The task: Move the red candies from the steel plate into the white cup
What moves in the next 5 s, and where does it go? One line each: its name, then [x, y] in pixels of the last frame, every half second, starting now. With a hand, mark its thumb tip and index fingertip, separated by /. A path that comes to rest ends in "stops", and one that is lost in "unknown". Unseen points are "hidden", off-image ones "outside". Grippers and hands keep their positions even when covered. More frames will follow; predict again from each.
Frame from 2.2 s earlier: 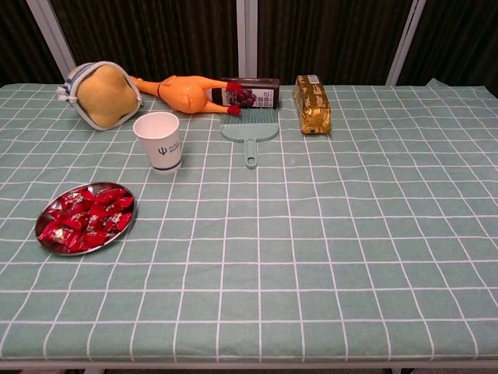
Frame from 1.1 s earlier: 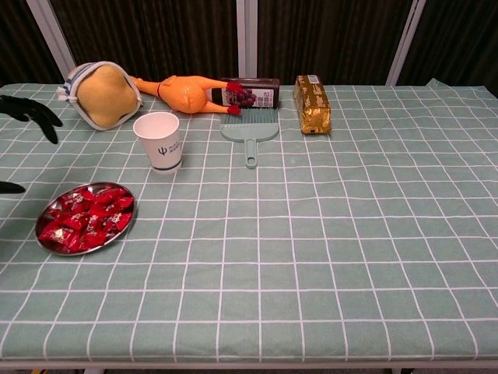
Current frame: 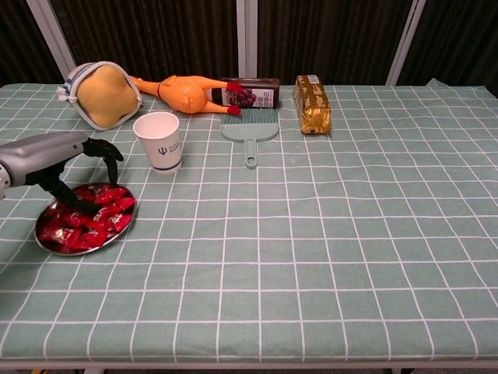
red wrapped candy: [110, 196] [111, 196] [91, 159] [101, 107] hidden hidden hidden hidden hidden hidden hidden
red wrapped candy: [76, 219] [79, 217] [79, 217] [79, 217] [79, 217] [79, 217] [79, 217] [79, 217] [79, 217] [74, 213] [71, 185]
red wrapped candy: [77, 200] [75, 202] [75, 202] [75, 202] [75, 202] [75, 202] [75, 202] [75, 202] [74, 206] [70, 207] [70, 209]
five-fingered robot hand: [101, 208]/[114, 185] [104, 210]/[121, 189] [100, 166]/[102, 157] [111, 113]/[112, 104] [144, 107]/[156, 82] [117, 113]/[135, 65] [78, 189]/[108, 144] [85, 224]/[110, 188] [88, 227]/[106, 203] [87, 223]/[94, 210] [87, 196]/[86, 190]

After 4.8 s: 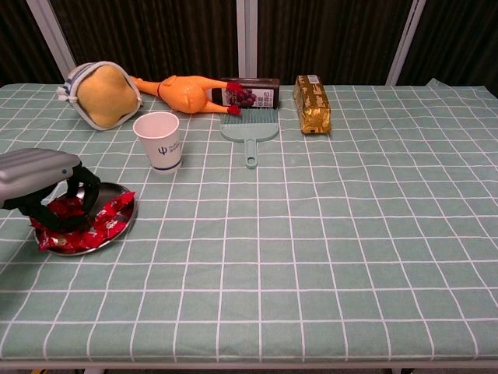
red wrapped candy: [71, 210] [71, 149] [117, 79] [145, 98] [149, 114] hidden hidden hidden hidden hidden hidden
red wrapped candy: [91, 239] [91, 239] [91, 239] [91, 239] [91, 239] [91, 239] [91, 239] [91, 239] [93, 238] [91, 235] [87, 228]
red wrapped candy: [105, 217] [105, 217] [105, 217] [105, 217] [105, 217] [105, 217] [105, 217] [105, 217] [105, 217] [100, 217] [90, 214]
red wrapped candy: [48, 225] [56, 228] [56, 228] [56, 228] [56, 228] [56, 228] [56, 228] [56, 228] [56, 228] [58, 227] [61, 224]
five-fingered robot hand: [86, 220]/[86, 213] [88, 161]/[87, 154] [135, 90]/[134, 83] [160, 107]/[159, 101] [158, 116]/[159, 106] [155, 118]/[174, 87] [115, 124]/[139, 86] [74, 187]/[105, 149] [85, 232]/[121, 198] [81, 240]/[115, 211] [75, 238]/[103, 214]

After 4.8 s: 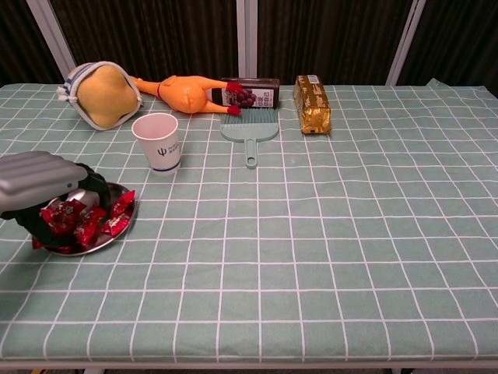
red wrapped candy: [86, 231] [88, 224] [88, 220] [87, 214] [73, 175] [115, 103] [143, 102] hidden hidden hidden hidden
red wrapped candy: [93, 216] [85, 210] stops
five-fingered robot hand: [72, 242]/[105, 210] [81, 233]/[101, 221] [86, 230]/[100, 214] [88, 223]/[97, 206] [75, 183]/[83, 168] [119, 110]/[124, 93] [146, 109]/[152, 93] [151, 115]/[169, 96] [97, 111]/[120, 79] [77, 191]/[102, 156] [72, 221]/[92, 196]

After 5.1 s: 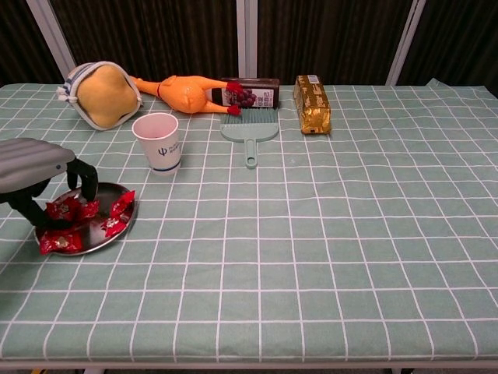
red wrapped candy: [87, 211] [84, 213] [75, 218] [73, 193] [94, 124] [142, 96] [155, 130] [158, 137] stops
red wrapped candy: [63, 228] [61, 230] [47, 230] [52, 230] stops
red wrapped candy: [58, 212] [58, 211] [46, 213] [52, 217] stops
five-fingered robot hand: [72, 224]/[89, 201] [74, 224]/[86, 204] [72, 226]/[79, 208] [68, 199]/[78, 185] [93, 132]/[99, 117] [141, 102]/[145, 88] [145, 116]/[161, 103] [97, 110]/[121, 83] [76, 189]/[108, 153] [72, 231]/[107, 196] [56, 234]/[90, 199]

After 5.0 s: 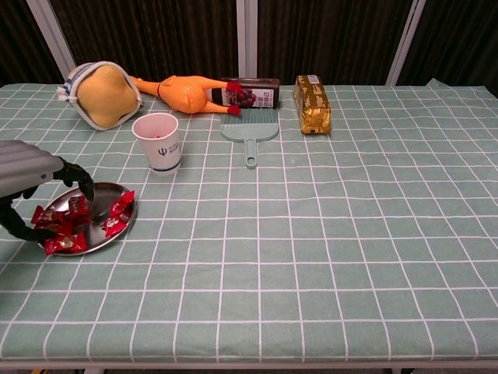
red wrapped candy: [78, 209] [78, 210] [73, 211] [65, 213] [63, 205] [60, 146] [102, 91] [132, 90] [155, 122] [163, 134] [163, 134]
red wrapped candy: [54, 229] [56, 227] [61, 224] [66, 221] [67, 216] [68, 157] [111, 102] [139, 100] [151, 132] stops
five-fingered robot hand: [56, 234]/[90, 199] [61, 236]/[93, 205] [68, 233]/[89, 212] [74, 228]/[82, 216] [78, 222]/[79, 213] [80, 164]/[80, 157] [122, 112]/[123, 104] [149, 110]/[151, 103] [158, 118]/[173, 110] [155, 115]/[183, 86] [81, 125]/[113, 88]

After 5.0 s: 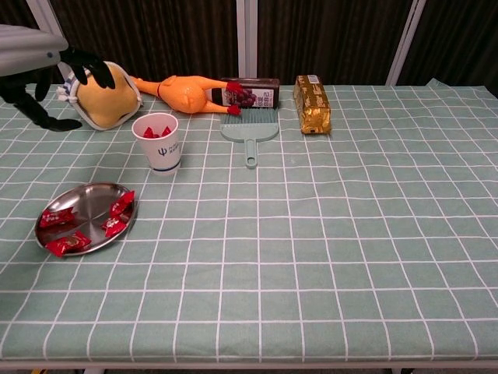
red wrapped candy: [68, 244] [68, 244] [68, 244] [69, 243] [71, 238] [70, 237] [69, 231] [69, 229] [68, 227] [64, 225] [59, 197]
five-fingered robot hand: [81, 125]/[113, 88] [89, 193]/[128, 158] [79, 236]/[126, 193] [74, 249]/[120, 202] [70, 247]/[110, 203] [70, 245]/[97, 214] [76, 244]/[89, 223] [72, 241]/[85, 222] [68, 239]/[83, 218] [68, 234]/[77, 219] [66, 205]/[71, 193]

